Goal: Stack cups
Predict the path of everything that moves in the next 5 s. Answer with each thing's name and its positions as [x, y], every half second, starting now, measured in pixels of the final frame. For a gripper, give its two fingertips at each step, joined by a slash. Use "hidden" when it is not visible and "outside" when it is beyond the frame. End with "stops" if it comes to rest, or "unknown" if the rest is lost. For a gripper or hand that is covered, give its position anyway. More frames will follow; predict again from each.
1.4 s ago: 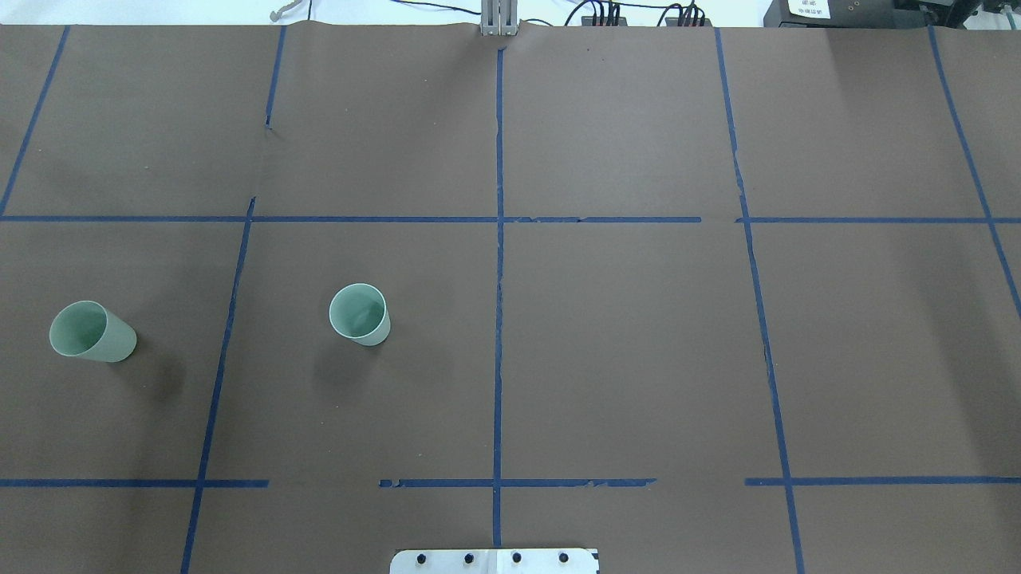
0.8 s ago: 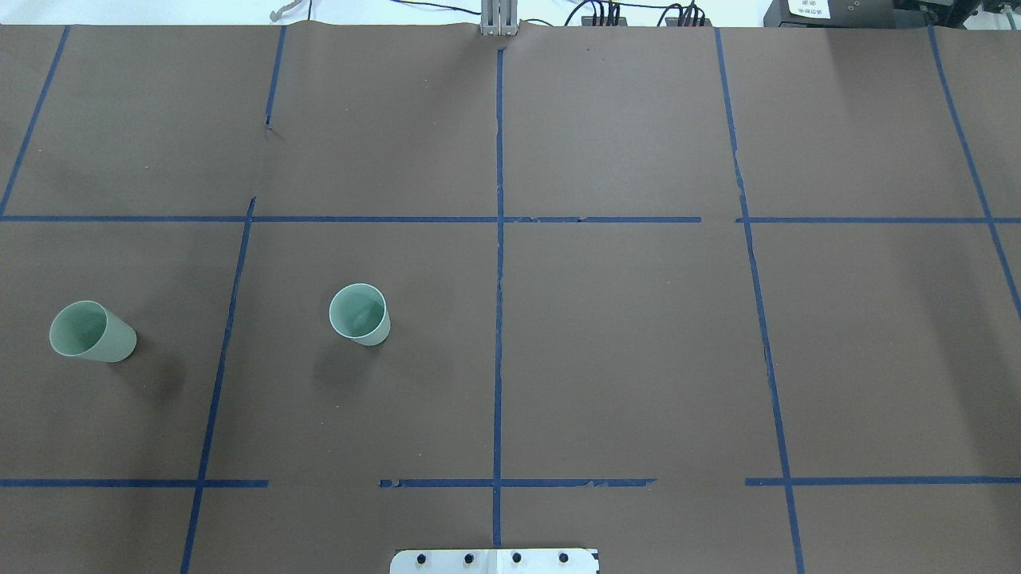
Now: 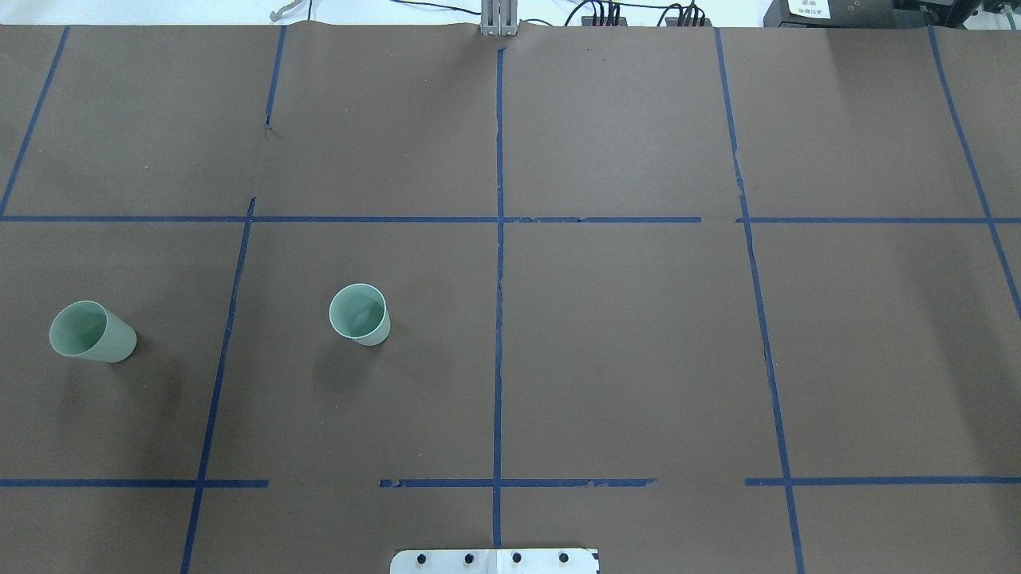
mint green cup: [93, 332] [93, 332] [93, 332] [93, 331] [99, 324] [141, 297] [221, 266] [268, 280] [314, 294] [343, 297] [342, 287]
black robot gripper: outside [56, 274]/[0, 284] [95, 307]/[21, 316] [89, 327]/[39, 335] [83, 324]/[54, 330] [118, 302]/[102, 307] [197, 272]/[182, 279] [245, 286]/[231, 293] [293, 300]/[279, 307] [322, 304]/[309, 310] [322, 295]/[308, 301]

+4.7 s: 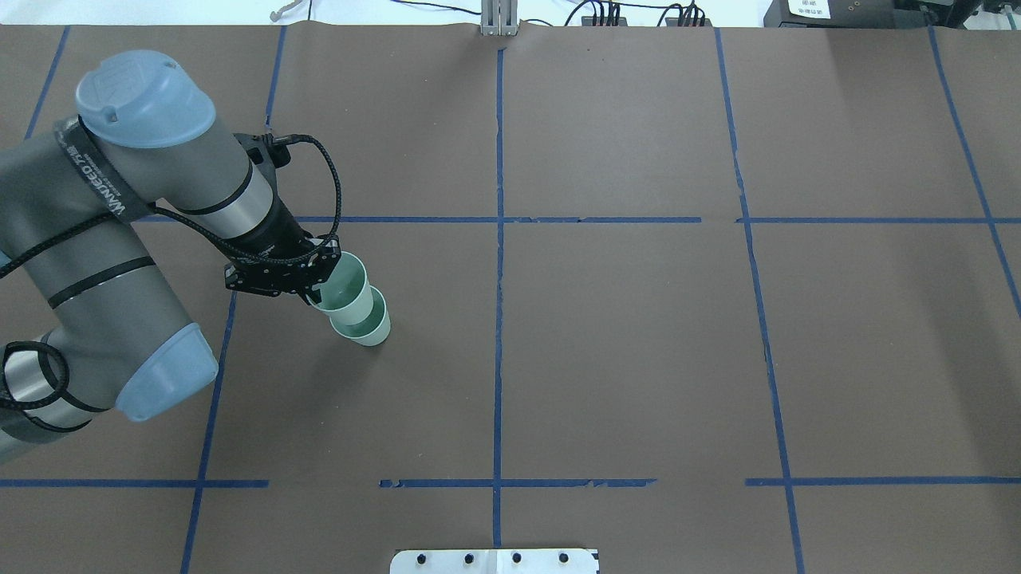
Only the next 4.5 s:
mint green cup: [341, 289] [343, 286] [355, 306] stops
black robot gripper: [321, 297]/[306, 301] [324, 294]/[309, 300] [336, 293]/[297, 305] [310, 262]/[235, 279] [98, 222]/[21, 215] outside outside outside outside outside

